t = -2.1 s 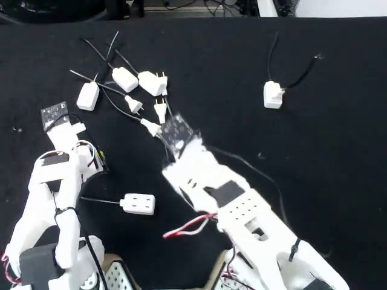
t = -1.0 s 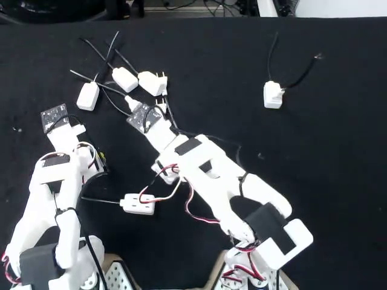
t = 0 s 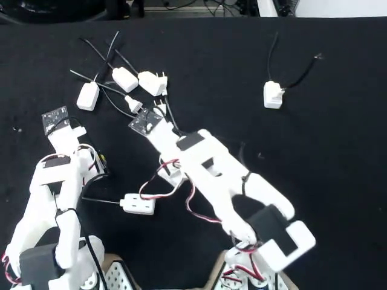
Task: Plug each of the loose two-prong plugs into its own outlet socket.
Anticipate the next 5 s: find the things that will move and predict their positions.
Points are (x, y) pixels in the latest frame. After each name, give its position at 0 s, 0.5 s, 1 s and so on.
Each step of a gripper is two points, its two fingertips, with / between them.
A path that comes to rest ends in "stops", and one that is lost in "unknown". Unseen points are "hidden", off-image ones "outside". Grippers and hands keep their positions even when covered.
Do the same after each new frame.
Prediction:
white two-prong plug with black cord: (161, 115) (162, 115) hidden (192, 156) (196, 163) (191, 168) (183, 176) (182, 178) hidden hidden hidden
right gripper: (158, 140)/(173, 132) (161, 137)/(169, 132) (190, 152)/(197, 147) (228, 175)/(236, 168) (227, 173)/(236, 163) (196, 171)/(207, 160) (184, 182)/(194, 169) (178, 187)/(189, 171) (172, 189)/(183, 172) stops

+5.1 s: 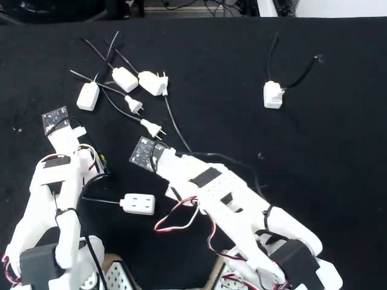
white two-prong plug with black cord: hidden hidden (181, 179) (180, 181) (176, 184) hidden hidden (138, 163) stops
white outlet socket with black cord: (93, 168) (93, 168) (93, 168) (93, 168) (93, 167) (88, 155) (88, 161) (97, 169) (106, 172) (109, 175) (113, 179)
left gripper: (104, 162)/(87, 164) (104, 162)/(87, 164) (104, 162)/(87, 164) (104, 162)/(87, 164) (104, 160)/(87, 163) (99, 146)/(83, 151) (97, 143)/(83, 150) (106, 142)/(93, 153) (116, 142)/(103, 155) (120, 145)/(106, 157) (123, 149)/(110, 160)
right gripper: (171, 188)/(182, 172) (173, 188)/(184, 172) (176, 187)/(185, 173) (175, 187)/(183, 175) (171, 190)/(179, 178) (158, 180)/(166, 168) (143, 173)/(151, 162) (134, 169)/(142, 158) stops

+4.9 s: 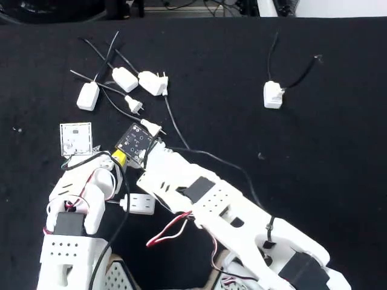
white two-prong plug with black cord: (138, 163) (141, 163) (141, 162) (147, 158) (154, 159) (160, 166) (175, 175) (195, 185) hidden hidden hidden
right gripper: (134, 169)/(142, 158) (137, 170)/(145, 158) (138, 169)/(146, 158) (142, 168)/(152, 154) (151, 171)/(162, 155) (160, 179)/(172, 160) (176, 187)/(187, 167) (197, 196)/(206, 176) (190, 196)/(199, 177) (187, 196)/(196, 177) (188, 195)/(196, 179)

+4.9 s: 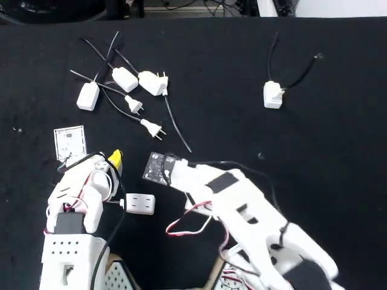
white two-prong plug with black cord: hidden (195, 185) hidden hidden hidden hidden hidden hidden hidden (139, 169) (140, 171)
white outlet socket with black cord: (109, 180) (109, 180) (109, 180) (108, 179) (107, 178) (109, 177) (112, 178) (114, 178) (114, 178) (115, 179) (119, 180)
left gripper: (119, 151)/(106, 163) (119, 151)/(106, 163) (118, 151)/(106, 163) (118, 150)/(105, 162) (117, 148)/(104, 160) (118, 148)/(105, 160) (122, 150)/(109, 160) (124, 149)/(110, 160) (125, 145)/(111, 159) (127, 146)/(113, 160) (131, 147)/(116, 161)
right gripper: (187, 196)/(196, 178) (187, 192)/(194, 179) (174, 186)/(181, 173) (155, 177)/(162, 165) (143, 175)/(151, 163) (136, 174)/(144, 162) (135, 175)/(143, 163) (136, 174)/(144, 162) (136, 174)/(144, 162) (135, 175)/(143, 163) (135, 177)/(144, 166)

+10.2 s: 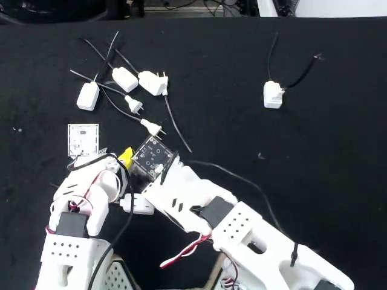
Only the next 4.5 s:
white two-prong plug with black cord: (141, 172) (141, 172) hidden hidden (171, 190) (168, 191) (167, 177) (159, 172) (148, 170) (146, 170)
white outlet socket with black cord: (118, 180) (119, 181) (126, 190) (97, 182) (78, 178) (78, 178) (79, 178) (93, 177) (111, 175) (121, 177)
left gripper: (131, 148)/(116, 162) (131, 150)/(117, 163) (143, 161)/(127, 173) (105, 153)/(92, 165) (81, 149)/(71, 161) (80, 149)/(70, 161) (81, 149)/(71, 161) (99, 147)/(88, 159) (122, 144)/(108, 157) (134, 145)/(119, 159)
right gripper: (138, 178)/(147, 167) (138, 178)/(147, 167) (141, 181)/(150, 170) (157, 187)/(167, 177) (164, 194)/(175, 184) (163, 196)/(174, 186) (162, 182)/(173, 172) (155, 178)/(164, 167) (145, 177)/(154, 166) (143, 177)/(153, 166)

